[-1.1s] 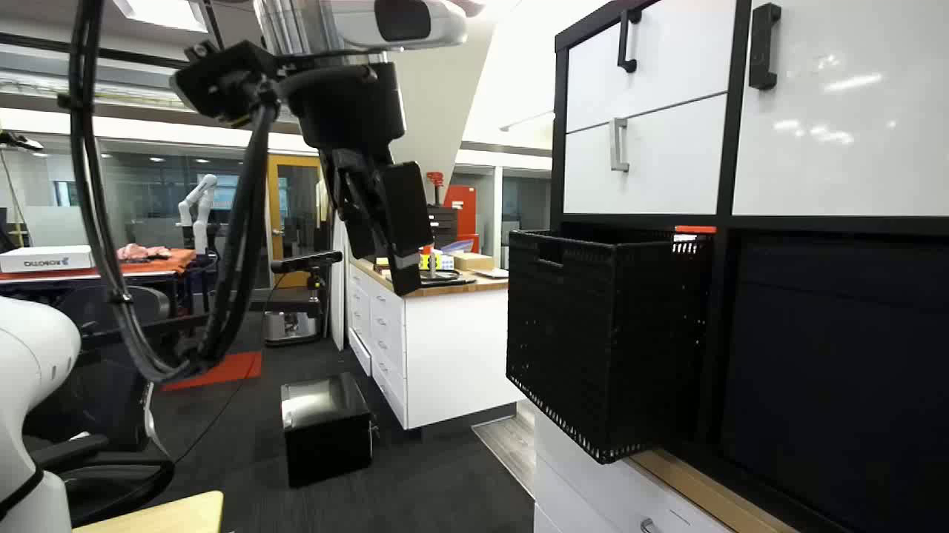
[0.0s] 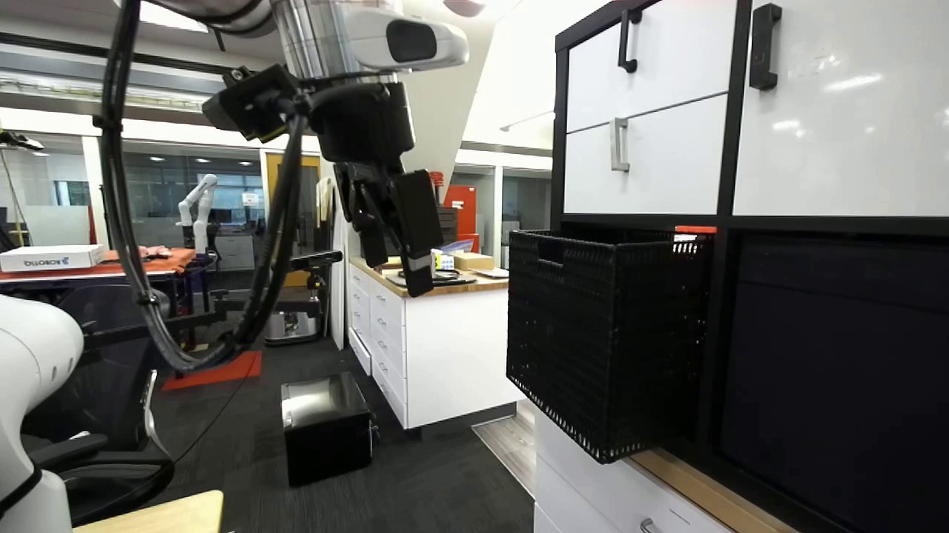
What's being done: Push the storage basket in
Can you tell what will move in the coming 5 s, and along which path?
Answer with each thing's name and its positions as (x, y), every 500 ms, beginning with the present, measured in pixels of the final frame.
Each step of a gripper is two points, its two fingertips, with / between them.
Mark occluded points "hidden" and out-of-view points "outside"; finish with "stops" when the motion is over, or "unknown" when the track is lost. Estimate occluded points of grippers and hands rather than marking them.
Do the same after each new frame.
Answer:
black woven storage basket: (608, 339) (608, 339) (608, 339) (608, 339) (608, 339) (610, 339) (615, 338) (621, 335) (628, 333) stops
gripper: (421, 293)/(381, 268) (458, 314)/(418, 297) (504, 321)/(467, 312) (534, 332)/(499, 325) (566, 341)/(530, 333) (588, 336)/(551, 329) (614, 337)/(576, 331) (638, 334)/(598, 328) (653, 331)/(612, 325) (658, 330)/(617, 325) (625, 335)/(587, 324)

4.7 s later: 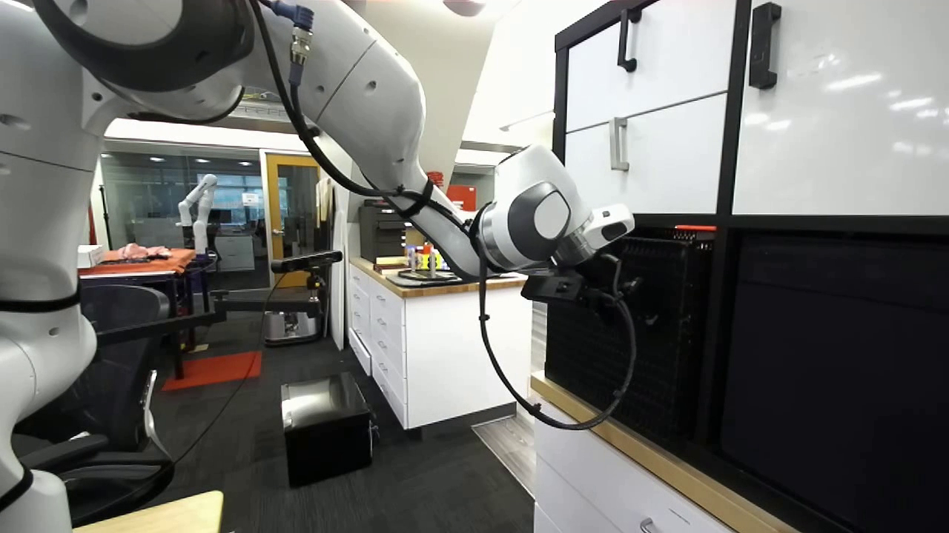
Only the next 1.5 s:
gripper: (653, 333)/(613, 325) (603, 326)/(565, 316) (569, 299)/(530, 290) (555, 296)/(514, 286)

